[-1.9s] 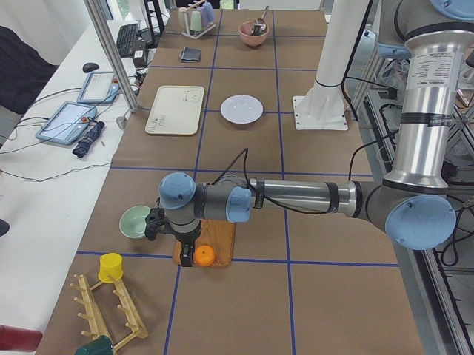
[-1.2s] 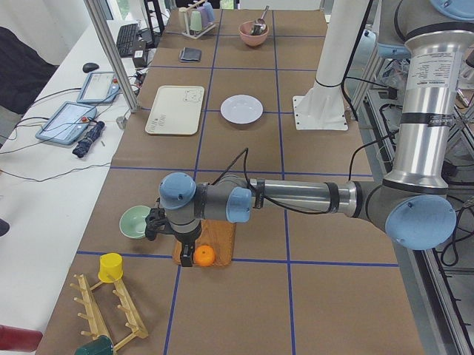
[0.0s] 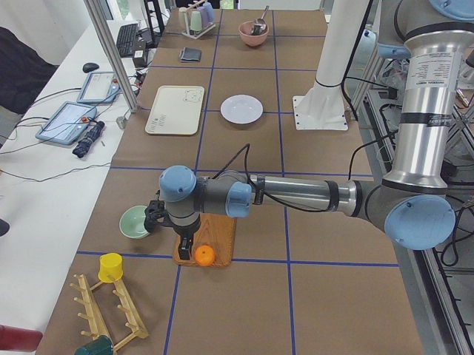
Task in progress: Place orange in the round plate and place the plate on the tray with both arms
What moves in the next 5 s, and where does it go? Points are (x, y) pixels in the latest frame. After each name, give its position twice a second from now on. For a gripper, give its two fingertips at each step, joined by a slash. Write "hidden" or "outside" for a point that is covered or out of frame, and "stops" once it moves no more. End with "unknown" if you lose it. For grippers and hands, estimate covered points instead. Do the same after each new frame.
orange: (204, 256) (204, 256) (204, 256) (204, 256) (204, 256) (204, 256) (204, 256) (204, 256) (200, 242) (192, 199) (184, 146)
robot's left gripper: (189, 255)/(193, 229) (187, 250)/(193, 224) (191, 262)/(196, 237) (196, 260)/(200, 237) (202, 261)/(206, 238) (203, 265)/(207, 242) (202, 268)/(206, 245) (203, 267)/(207, 246) (201, 257)/(204, 240) (181, 214)/(186, 199) (186, 152)/(186, 140)

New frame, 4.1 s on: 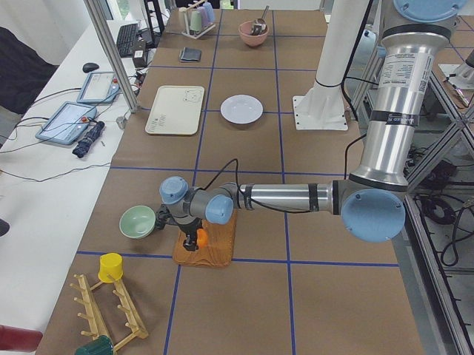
orange: (199, 237) (189, 183) (192, 140) (219, 117) (237, 105) (241, 108) hidden hidden hidden (250, 105) (250, 105)
robot's left gripper: (197, 249)/(201, 232) (175, 197)/(179, 183) (198, 136)/(196, 125) (230, 111)/(226, 101) (240, 114)/(237, 104) (244, 114)/(241, 104) (232, 109)/(229, 95) (205, 129)/(203, 113) (174, 154)/(178, 138) (157, 172)/(161, 154) (152, 181)/(154, 162)
robot's right gripper: (234, 6)/outside (235, 6)/(235, 0) (235, 6)/(235, 0) (235, 6)/(235, 1) (235, 6)/(235, 1) (234, 6)/(234, 1) (232, 5)/(232, 0) (224, 10)/(225, 6) (220, 31)/(223, 29) (219, 52)/(223, 51) (224, 76)/(229, 77)

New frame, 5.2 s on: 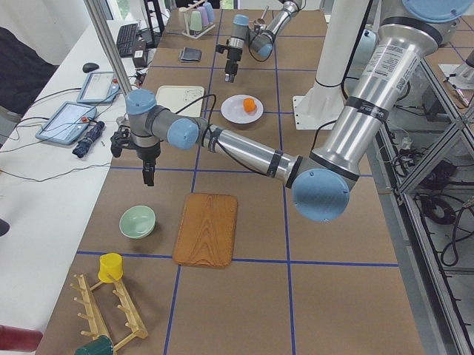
robot's right gripper: (227, 83)/(232, 84) (231, 89)/(235, 90) (234, 93)/(238, 94) (237, 94)/(241, 97) (238, 95)/(242, 99) (240, 97)/(243, 101) (240, 98)/(244, 101) stops

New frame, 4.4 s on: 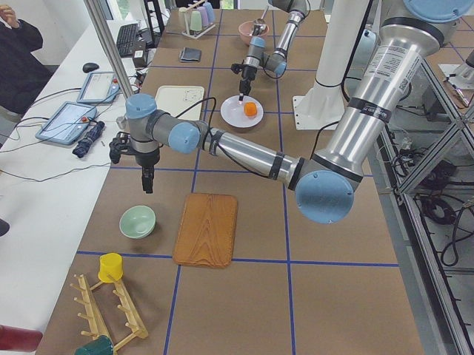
orange: (250, 109) (244, 110) (238, 111) (232, 112) (227, 112) (221, 111) (212, 110) (186, 107) (171, 106) (165, 107) (170, 106)
white round plate: (241, 111) (241, 111) (240, 112) (239, 112) (235, 110) (230, 108) (221, 105) (196, 103) (182, 102) (177, 103) (177, 104)
robot's right gripper: (240, 101)/(242, 102) (240, 101)/(242, 102) (240, 101)/(241, 102) (240, 101)/(240, 101) (238, 99)/(238, 100) (236, 97)/(237, 98) (226, 93)/(226, 94) (203, 90)/(204, 91) (187, 94)/(188, 94) (183, 93)/(184, 93) (183, 93)/(186, 94)

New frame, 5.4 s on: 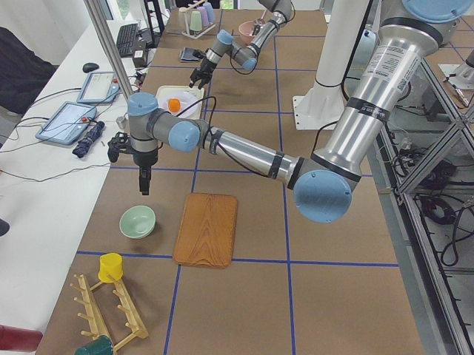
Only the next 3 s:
robot's left gripper: (146, 194)/(148, 175) (146, 193)/(149, 175) (150, 196)/(153, 177) (160, 209)/(166, 189) (174, 229)/(180, 206) (186, 246)/(191, 220) (195, 254)/(199, 228)
robot's right gripper: (190, 88)/(198, 89) (197, 70)/(204, 67) (197, 33)/(203, 28) (213, 9)/(214, 1) (233, 1)/outside (237, 2)/outside (237, 2)/outside

